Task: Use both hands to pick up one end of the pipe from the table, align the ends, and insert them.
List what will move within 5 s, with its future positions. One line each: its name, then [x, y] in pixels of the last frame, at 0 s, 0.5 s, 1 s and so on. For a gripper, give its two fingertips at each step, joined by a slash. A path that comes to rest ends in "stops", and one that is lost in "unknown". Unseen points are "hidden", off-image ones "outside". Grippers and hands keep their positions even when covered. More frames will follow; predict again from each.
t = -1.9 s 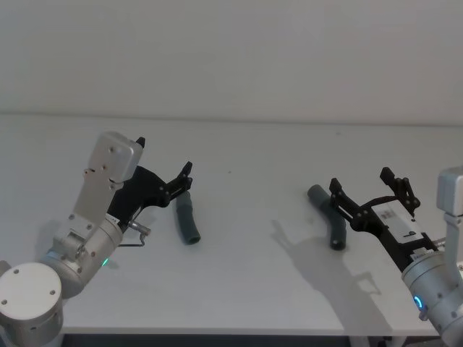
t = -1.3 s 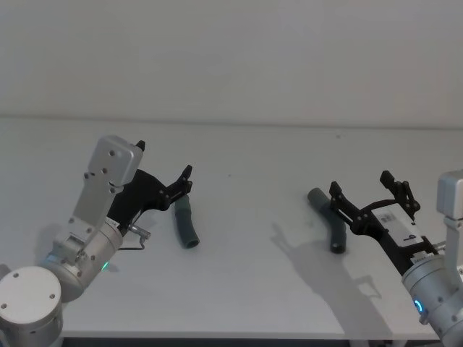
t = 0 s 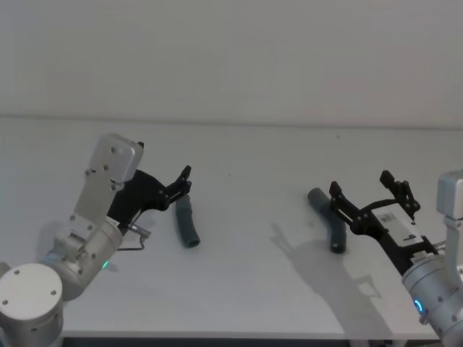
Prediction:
robot's left gripper: [141, 143]/[186, 167] [134, 154]/[180, 173] [140, 170]/[185, 184] [153, 180]/[197, 191] [153, 184]/[196, 194] [153, 193]/[197, 201] [161, 196]/[203, 204] [165, 197]/[207, 204] [172, 200]/[211, 206] [183, 203]/[205, 206] [187, 204]/[204, 206]

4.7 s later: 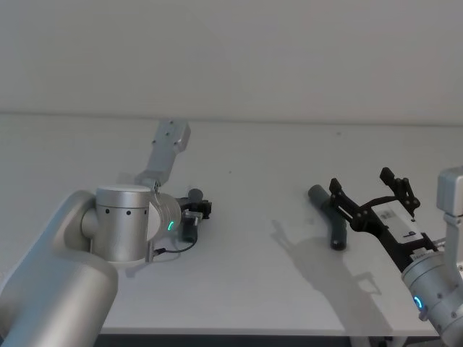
robot's right gripper: [336, 189]/[384, 177] [336, 189]/[384, 178] [338, 202]/[385, 189] [339, 205]/[385, 191] [329, 210]/[373, 196] [321, 212]/[364, 198] [317, 217]/[359, 205] [315, 224]/[356, 213] [313, 230]/[355, 220] [313, 232]/[353, 223] [321, 230]/[344, 225]

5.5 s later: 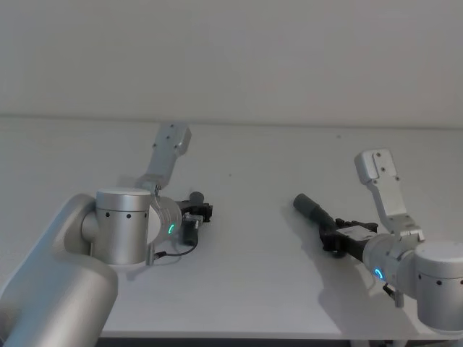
gray hose with white connector: [192, 216] [193, 207] [194, 197] [189, 193] [183, 188] [182, 187] [187, 192] [185, 202] [184, 211] [185, 218] [186, 220]
gray hose with wide socket: [323, 221] [321, 200] [319, 179] [310, 181] [301, 184] [297, 194] [300, 217] [302, 223] [298, 226] [294, 226] [294, 223]
robot's left gripper: [188, 204]/[204, 206] [188, 204]/[204, 206] [190, 185]/[206, 189] [188, 170]/[203, 177] [185, 166]/[198, 177] [190, 167]/[201, 181] [198, 175]/[206, 192] [200, 186]/[205, 205] [200, 197]/[202, 217] [203, 204]/[204, 224] [204, 207]/[205, 227]
robot's right gripper: [327, 229]/[339, 227] [327, 226]/[339, 223] [322, 192]/[335, 189] [312, 168]/[324, 164] [305, 180]/[316, 174] [303, 207]/[311, 197] [311, 224]/[316, 213] [312, 230]/[318, 218] [308, 235]/[312, 221] [305, 233]/[309, 219] [304, 229]/[309, 216]

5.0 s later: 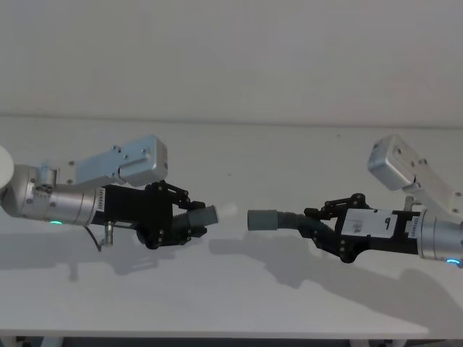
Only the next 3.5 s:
gray hose with white connector: [186, 220] [186, 223] [188, 224] [190, 226] [192, 227] [194, 226] [196, 227] [200, 229]
gray hose with wide socket: [294, 223] [293, 221] [292, 223] [293, 222] [293, 221] [292, 221] [290, 218] [284, 219]
robot's left gripper: [204, 207]/[205, 227] [204, 210]/[205, 230] [206, 211]/[206, 232] [208, 212]/[209, 233] [210, 215]/[210, 235] [211, 215]/[212, 236] [214, 217]/[215, 238] [218, 219]/[219, 240]
robot's right gripper: [304, 229]/[309, 216] [304, 228]/[309, 215] [303, 229]/[309, 216] [304, 229]/[309, 216] [303, 227]/[309, 215] [303, 231]/[308, 218] [301, 228]/[307, 215] [294, 227]/[300, 214]

